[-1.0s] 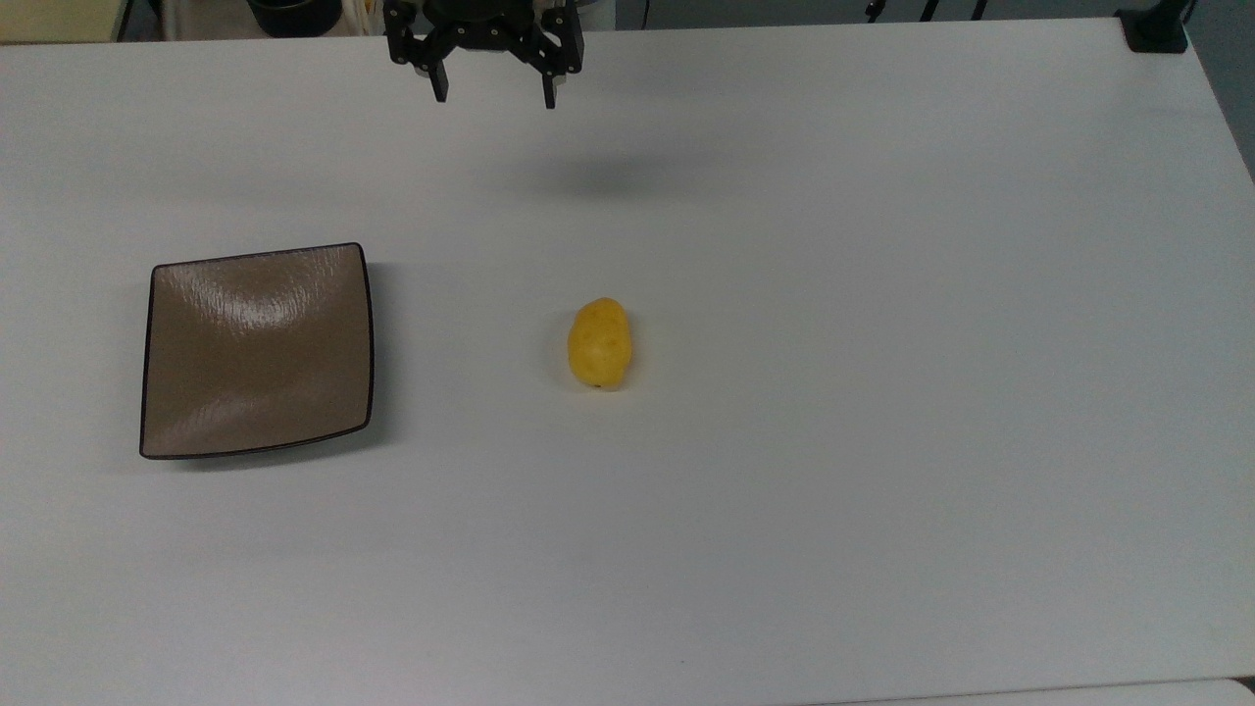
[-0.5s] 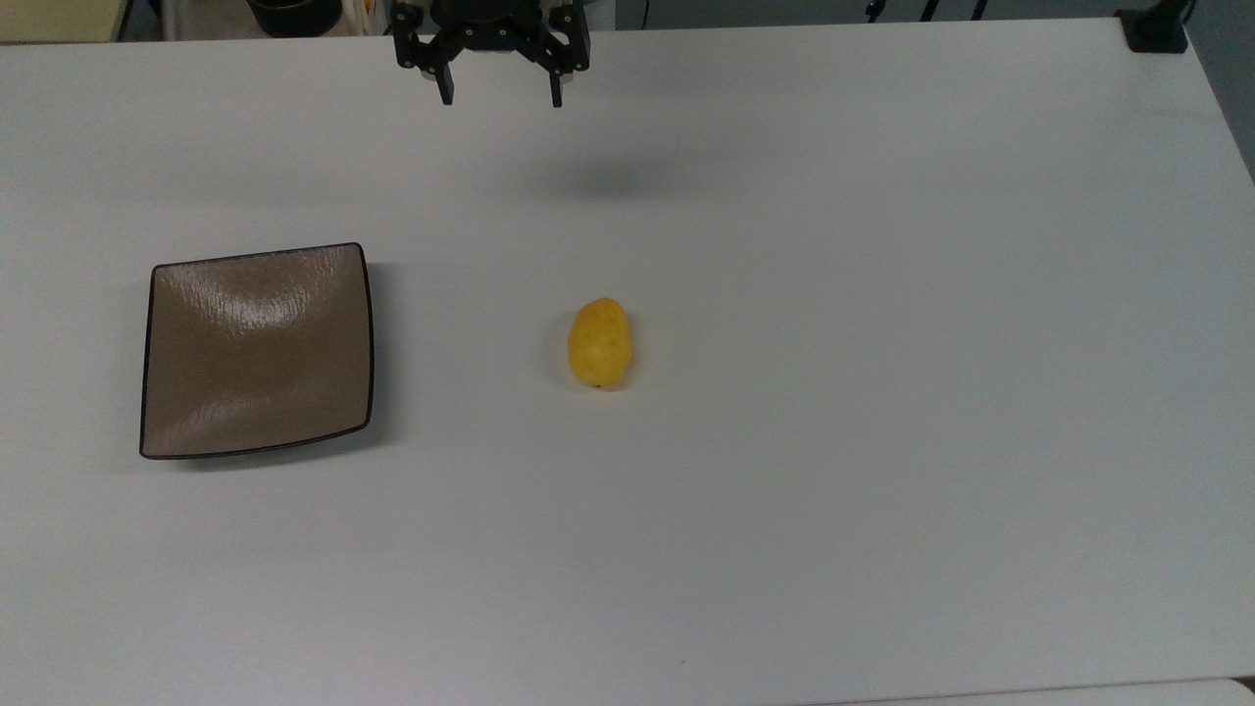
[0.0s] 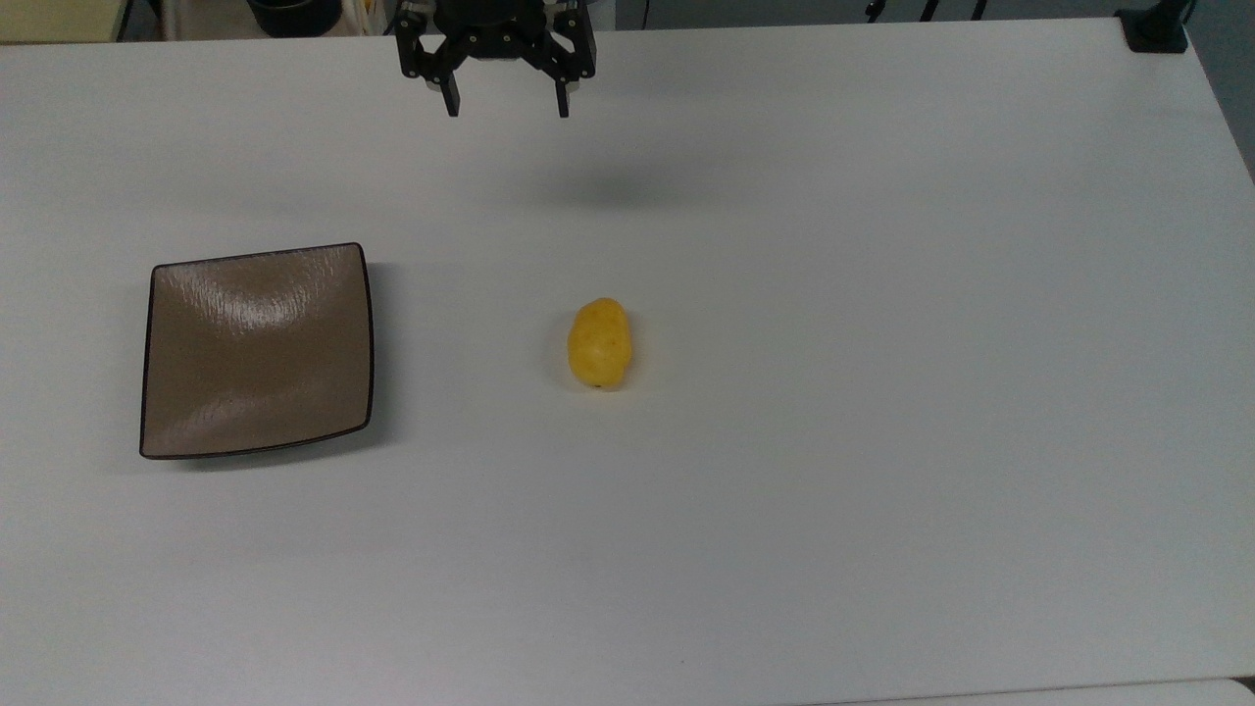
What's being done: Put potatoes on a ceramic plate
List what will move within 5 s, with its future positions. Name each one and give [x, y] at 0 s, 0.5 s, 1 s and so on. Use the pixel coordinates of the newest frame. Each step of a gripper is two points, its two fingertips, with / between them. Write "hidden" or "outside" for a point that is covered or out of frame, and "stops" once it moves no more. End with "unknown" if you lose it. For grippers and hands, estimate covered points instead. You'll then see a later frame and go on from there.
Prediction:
yellow potato: [600, 343] [600, 343] [600, 343] [600, 343] [600, 344] [599, 346] [581, 305] [497, 268] [413, 254] [332, 268] [255, 319]
gripper: [459, 108]/[558, 108] [501, 192]/[596, 197] [530, 271]/[618, 279] [543, 306]/[627, 315] [559, 329]/[640, 338] [573, 339]/[629, 345] [559, 313]/[620, 315] [462, 264]/[527, 259] [381, 255]/[447, 251] [297, 255]/[362, 256] [246, 277]/[339, 283]

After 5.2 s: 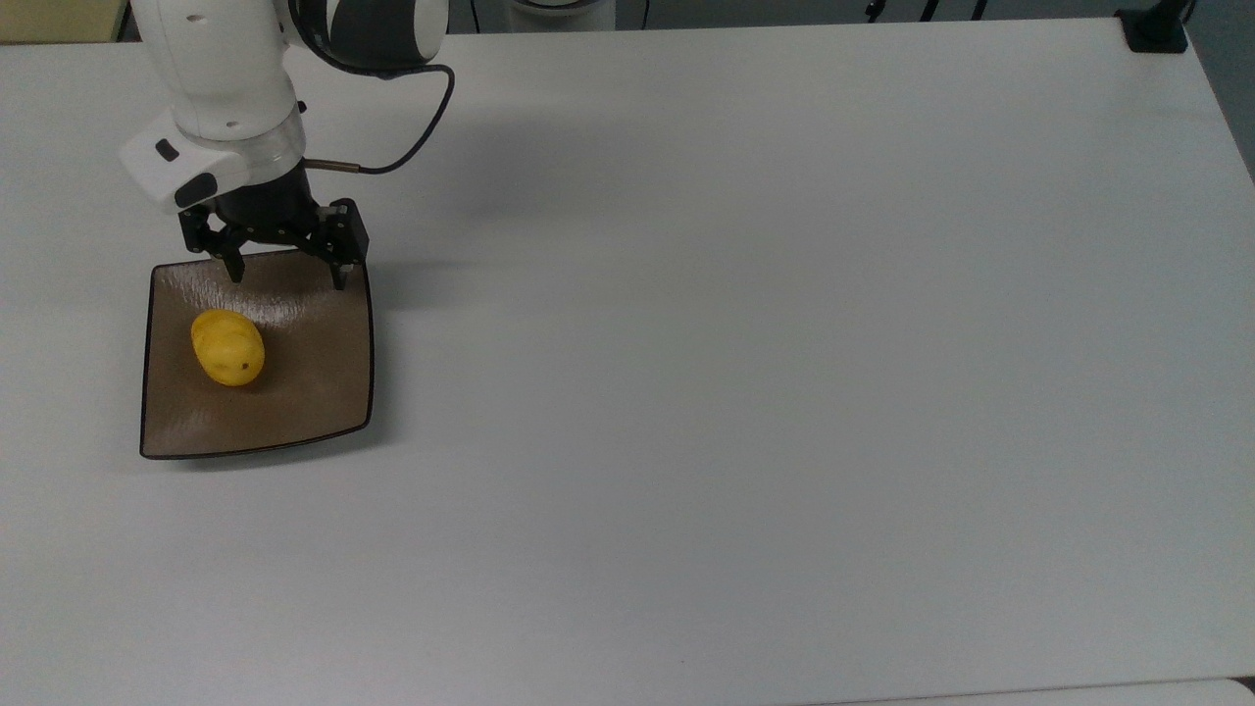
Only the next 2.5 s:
yellow potato: [227, 347] [288, 324] [277, 347] [282, 337] stops
gripper: [246, 277]/[338, 284] [262, 253]/[352, 267] [354, 194]/[445, 204] [467, 156]/[560, 159] [492, 91]/[588, 96] [429, 61]/[527, 73]

